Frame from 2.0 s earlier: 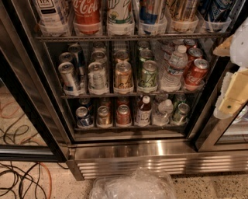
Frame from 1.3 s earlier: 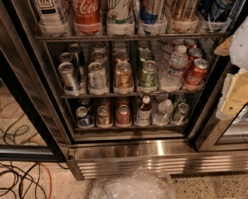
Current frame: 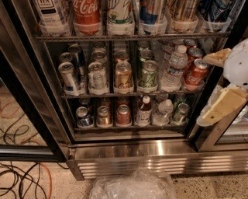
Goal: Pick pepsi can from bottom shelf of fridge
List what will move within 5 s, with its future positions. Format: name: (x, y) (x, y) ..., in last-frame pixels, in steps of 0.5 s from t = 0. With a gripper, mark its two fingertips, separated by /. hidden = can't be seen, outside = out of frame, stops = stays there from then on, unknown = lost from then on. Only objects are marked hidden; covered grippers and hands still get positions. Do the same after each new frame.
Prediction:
robot gripper: (203, 58)/(198, 123) (185, 70)/(174, 130) (179, 74)/(166, 133) (176, 77)/(160, 134) (169, 82)/(145, 135) (156, 89)/(128, 138) (145, 98)/(112, 141) (140, 99)/(103, 140) (140, 98)/(102, 139) (137, 103)/(100, 142) (133, 109)/(96, 146)

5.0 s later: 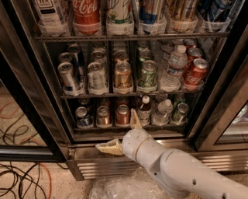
robot gripper: (133, 109)/(96, 146) (130, 116)/(93, 150) (125, 123)/(90, 154) (123, 125)/(89, 155) (122, 127)/(87, 157) (120, 131)/(84, 158) (119, 134)/(82, 158) (116, 135)/(78, 158) (113, 136)/(73, 158) (110, 136)/(70, 157) (108, 133)/(68, 155)

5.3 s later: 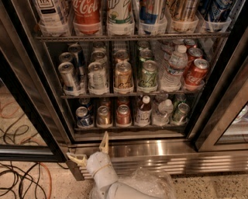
robot gripper: (107, 132)/(67, 154) (105, 129)/(66, 151) (104, 127)/(66, 149) (102, 127)/(68, 146) (99, 127)/(69, 143) (98, 126)/(70, 141) (95, 125)/(69, 139) (94, 119)/(69, 133) (93, 115)/(69, 128) (92, 111)/(68, 123) (91, 109)/(70, 120)

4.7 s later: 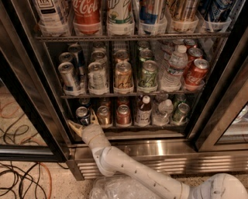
blue pepsi can: (84, 117) (84, 117) (84, 117) (84, 117) (84, 117) (84, 116) (85, 115) (85, 115) (86, 116) (86, 119) (86, 124)
blue pepsi can: (86, 107) (85, 106) (83, 106) (84, 106) (84, 107) (84, 107) (84, 107) (84, 108) (84, 110) (84, 113) (84, 115)
robot gripper: (92, 109)/(68, 121) (91, 109)/(71, 119) (90, 109)/(74, 117) (90, 110)/(74, 117) (91, 110)/(74, 117) (91, 109)/(74, 116) (91, 107)/(75, 114) (92, 107)/(75, 115) (92, 108)/(75, 117) (91, 111)/(75, 121) (90, 115)/(76, 127)

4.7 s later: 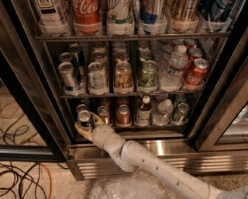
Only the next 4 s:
blue pepsi can: (86, 120) (86, 125) (88, 128) (90, 130) (93, 132) (97, 136) (99, 141) (102, 145) (105, 147)
robot gripper: (90, 112)/(75, 123) (90, 116)/(76, 130) (92, 119)/(78, 134) (95, 121)/(81, 137) (98, 124)/(84, 140) (101, 127)/(86, 144) (103, 131)/(89, 148) (106, 134)/(91, 152) (109, 135)/(94, 154)

